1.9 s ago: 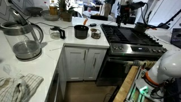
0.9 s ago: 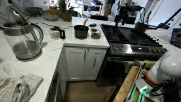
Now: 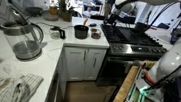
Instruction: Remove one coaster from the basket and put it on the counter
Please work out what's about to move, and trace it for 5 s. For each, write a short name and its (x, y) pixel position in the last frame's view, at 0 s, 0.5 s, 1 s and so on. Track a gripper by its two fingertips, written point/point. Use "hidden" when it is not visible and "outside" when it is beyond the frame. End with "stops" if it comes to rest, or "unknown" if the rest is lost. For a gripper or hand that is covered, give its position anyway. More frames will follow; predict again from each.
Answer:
wire coaster basket: (96, 34) (96, 34) (96, 34) (96, 34) (96, 34) (96, 34) (96, 34) (95, 34) (94, 34) (92, 34) (90, 34)
round brown coaster: (96, 35) (96, 35) (96, 35) (96, 35) (96, 35) (96, 35) (96, 35) (95, 35) (94, 35) (92, 34) (90, 34)
gripper: (110, 30)/(104, 28) (108, 29)/(103, 27) (103, 32)/(97, 30) (101, 34)/(95, 32) (100, 34)/(94, 32) (100, 35)/(93, 33) (100, 35)/(94, 33) (99, 35)/(93, 33) (98, 34)/(92, 32) (95, 32)/(89, 29) (93, 30)/(88, 27)

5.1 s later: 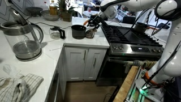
wire coaster basket: (90, 34) (88, 34) (88, 34) (87, 34) (86, 35) stops
black saucepan with orange handle: (79, 31) (78, 31) (77, 31) (76, 31) (75, 31) (74, 31) stops
round brown coaster: (90, 34) (88, 35) (88, 35) (87, 35) (86, 36) (85, 36) stops
gripper: (93, 30)/(87, 27) (91, 31)/(87, 27) (90, 30)/(87, 25) (89, 29)/(87, 23) (88, 30)/(87, 23) (87, 31)/(86, 23) (85, 28)/(84, 21) (82, 28)/(82, 20) (83, 30)/(81, 23) (86, 31)/(82, 26) (91, 34)/(85, 30)

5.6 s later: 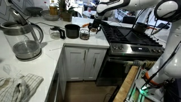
wire coaster basket: (85, 35) (85, 34) (85, 34) (86, 35) (89, 35) (94, 36) (102, 36) stops
round brown coaster: (85, 36) (85, 36) (85, 36) (86, 36) (88, 36) (94, 37) (102, 37) stops
gripper: (96, 34)/(89, 32) (95, 33)/(89, 32) (93, 33)/(88, 33) (90, 33)/(89, 33) (91, 34)/(90, 34) (99, 36)/(99, 36) (109, 35)/(108, 35) (109, 34)/(108, 34) (108, 34)/(108, 34) (108, 32)/(105, 34) (107, 31)/(101, 32)

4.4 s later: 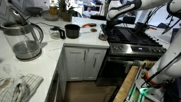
gripper: (108, 33)/(106, 34) (107, 31)/(101, 32) (107, 30)/(101, 30) (109, 31)/(102, 31) (109, 31)/(102, 32) (107, 33)/(100, 34) (106, 34)/(100, 35) (106, 34)/(99, 35) stops

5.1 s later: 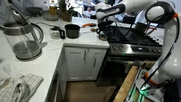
round brown coaster: (103, 37) (103, 37) (104, 37) (104, 37) (105, 37) (106, 37) (106, 36) (106, 35) (107, 34) (108, 32) (108, 31)
gripper: (107, 34)/(100, 36) (107, 34)/(100, 36) (109, 32)/(102, 35) (112, 31)/(105, 33) (114, 30)/(107, 34) (116, 31)/(109, 34) (116, 31)/(109, 34) (113, 32)/(110, 33) (111, 32)/(109, 32) (110, 30)/(109, 31) (109, 28)/(108, 29)

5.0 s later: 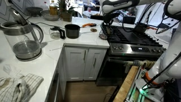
round brown coaster: (108, 31) (106, 28) (105, 28) (104, 25) (102, 18) (97, 21) (95, 22) (93, 24) (94, 25) (94, 27) (94, 29)
gripper: (109, 28)/(108, 29) (107, 25)/(106, 25) (106, 27)/(105, 27) (106, 21)/(105, 22) (103, 16)/(102, 17) (97, 19)/(97, 20) (96, 20)/(95, 21) (95, 21)/(95, 22) (97, 23)/(97, 24) (98, 25)/(98, 26) (97, 26)/(97, 27)

